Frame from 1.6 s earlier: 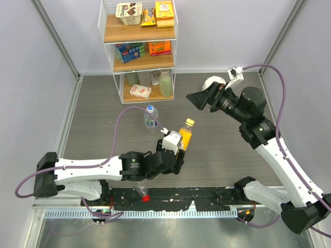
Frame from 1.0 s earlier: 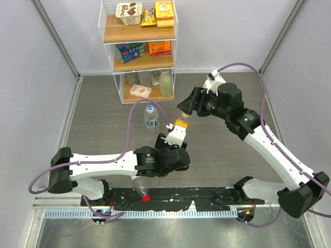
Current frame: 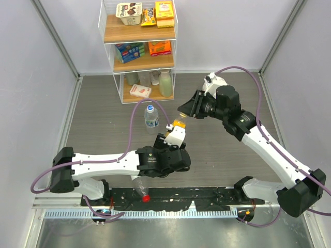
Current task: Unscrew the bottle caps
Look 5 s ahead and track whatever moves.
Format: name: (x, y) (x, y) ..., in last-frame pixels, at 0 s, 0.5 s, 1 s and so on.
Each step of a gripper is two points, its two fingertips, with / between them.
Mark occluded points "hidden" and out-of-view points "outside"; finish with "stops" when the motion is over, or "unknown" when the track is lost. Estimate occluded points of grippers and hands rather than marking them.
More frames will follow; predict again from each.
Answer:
orange juice bottle: (177, 131) (176, 136) (175, 143) (179, 150) (179, 151) (176, 146) (174, 139) (171, 132) (171, 132) (170, 137) (175, 143)
yellow bottle cap: (183, 114) (181, 117) (180, 122) (183, 125) (184, 125) (181, 123) (178, 119) (175, 116) (175, 116) (173, 120) hidden
robot's left gripper: (162, 145)/(175, 150) (161, 148)/(174, 153) (168, 156)/(179, 163) (177, 160)/(187, 168) (175, 160)/(185, 168) (165, 155)/(177, 161) (160, 148)/(173, 152) (158, 148)/(172, 153) (158, 149)/(171, 153) (159, 152)/(172, 156) (166, 158)/(177, 165)
robot's right gripper: (179, 109)/(183, 109) (175, 112)/(179, 111) (175, 118)/(176, 116) (180, 120)/(179, 116) (180, 119)/(179, 111) (180, 104)/(189, 100) (172, 108)/(185, 108) (172, 111)/(182, 111) (172, 112)/(177, 112) (170, 115)/(174, 113) (177, 115)/(178, 111)

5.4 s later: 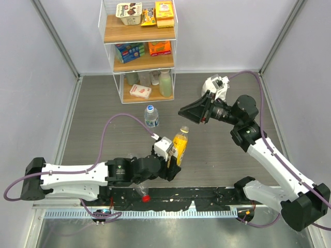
orange juice bottle: (178, 148) (171, 143) (165, 141) (165, 141) (166, 142) (170, 143) (173, 145) (175, 145) (176, 144) (179, 145) (184, 145)
robot's left gripper: (170, 160)/(180, 168) (163, 156)/(174, 162) (160, 156)/(172, 161) (159, 155)/(171, 160) (159, 157)/(170, 162) (162, 159)/(174, 164) (164, 159)/(176, 164) (166, 159)/(177, 164) (168, 158)/(179, 163) (170, 156)/(181, 162) (172, 156)/(186, 164)
robot's right gripper: (179, 111)/(181, 108) (194, 109)/(199, 109) (198, 129)/(203, 131) (194, 121)/(208, 126) (182, 118)/(190, 118) (176, 134)/(176, 128) (173, 130)/(174, 128) (173, 133)/(174, 129) (172, 133)/(174, 130) (173, 128)/(174, 126) (179, 126)/(183, 124)

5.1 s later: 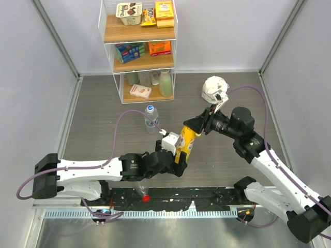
orange juice bottle: (186, 144) (193, 140) (192, 138) (191, 127) (201, 110) hidden hidden (205, 110) (205, 110) hidden (205, 110)
robot's left gripper: (171, 155)/(186, 163) (165, 145)/(182, 151) (141, 146)/(157, 148) (137, 152)/(153, 154) (141, 154)/(157, 156) (142, 154)/(158, 156) (144, 154)/(159, 156) (144, 154)/(159, 155) (138, 153)/(154, 154) (135, 155)/(152, 155) (135, 159)/(151, 159)
robot's right gripper: (184, 122)/(189, 120) (195, 118)/(201, 117) (195, 115)/(201, 114) (196, 106)/(202, 106) (207, 89)/(214, 90) (208, 91)/(215, 92) (205, 94)/(214, 95) (200, 93)/(217, 95) (193, 101)/(210, 99) (162, 112)/(176, 105) (147, 114)/(162, 107)

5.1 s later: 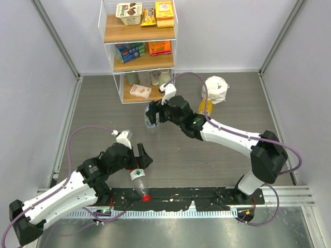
clear water bottle with blue label: (151, 119) (151, 119) (151, 120) (161, 125) (168, 130) (165, 141) (168, 136) stops
robot's left gripper: (136, 160)/(152, 159) (138, 161)/(153, 161) (136, 162)/(151, 161) (135, 155)/(151, 155) (142, 145)/(158, 149) (153, 145)/(167, 151) (159, 149)/(171, 155) (161, 149)/(171, 154) (160, 151)/(170, 156) (156, 152)/(168, 156) (157, 148)/(169, 153)
robot's right gripper: (147, 114)/(161, 107) (143, 113)/(156, 108) (148, 109)/(155, 106) (159, 108)/(166, 106) (170, 113)/(175, 112) (164, 122)/(168, 122) (167, 117)/(172, 117) (168, 117)/(173, 118) (167, 113)/(178, 113) (165, 112)/(177, 112) (164, 115)/(173, 115)

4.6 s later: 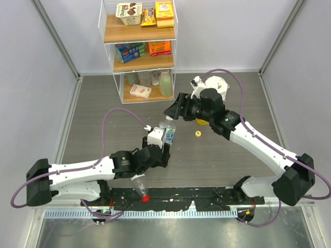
clear water bottle with blue label: (167, 135) (166, 134) (165, 135) (165, 139) (167, 143) (169, 144) (169, 141) (169, 133) (170, 130) (172, 131) (173, 131)
robot's left gripper: (156, 150)/(169, 154) (156, 148)/(169, 152) (155, 149)/(168, 153) (155, 153)/(167, 158) (162, 158)/(171, 166) (165, 157)/(174, 165) (159, 157)/(170, 164) (157, 146)/(170, 151) (160, 145)/(173, 149) (161, 147)/(174, 151) (162, 146)/(175, 150)
robot's right gripper: (165, 112)/(176, 113) (165, 115)/(172, 115) (166, 116)/(171, 116) (167, 121)/(170, 120) (170, 126)/(170, 122) (171, 125)/(171, 120) (174, 105)/(183, 101) (172, 109)/(185, 109) (170, 112)/(181, 111) (171, 112)/(179, 112) (171, 113)/(178, 113)

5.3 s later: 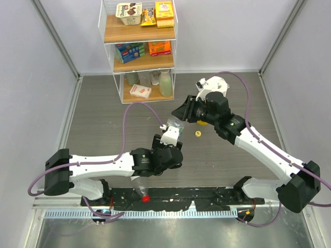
clear water bottle with blue label: (174, 131) (172, 137) (176, 141) (178, 142) (177, 142) (174, 135) (171, 130) (171, 130) (171, 131) (174, 134) (177, 138)
robot's left gripper: (162, 146)/(175, 151) (162, 152)/(174, 157) (169, 155)/(179, 163) (174, 155)/(183, 164) (170, 157)/(180, 165) (163, 150)/(175, 157) (160, 144)/(173, 148) (160, 145)/(173, 150) (160, 146)/(173, 150) (162, 152)/(174, 158) (169, 153)/(180, 160)
robot's right gripper: (173, 113)/(177, 113) (171, 119)/(175, 118) (175, 120)/(176, 118) (176, 121)/(176, 118) (176, 117)/(177, 109) (175, 102)/(186, 101) (169, 112)/(182, 111) (170, 111)/(178, 110) (171, 111)/(176, 110) (173, 116)/(175, 115) (175, 116)/(175, 114)

